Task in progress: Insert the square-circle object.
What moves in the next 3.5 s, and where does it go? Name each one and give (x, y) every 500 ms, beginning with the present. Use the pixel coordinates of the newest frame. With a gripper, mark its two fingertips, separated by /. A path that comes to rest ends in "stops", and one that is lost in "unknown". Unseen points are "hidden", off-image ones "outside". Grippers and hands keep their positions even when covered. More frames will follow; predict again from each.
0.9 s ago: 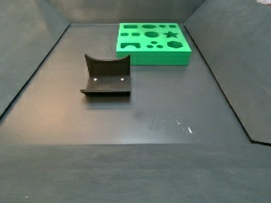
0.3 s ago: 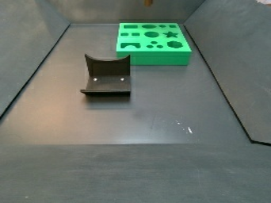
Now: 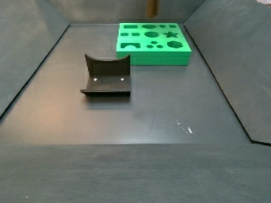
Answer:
brown square-circle peg: (153, 4) (163, 6) (173, 6) (172, 6) (171, 7) (171, 9) (170, 11) (169, 14)
robot gripper: outside outside outside outside outside (172, 1)/(171, 0) (171, 5)/(170, 3) (169, 8)/(169, 5)

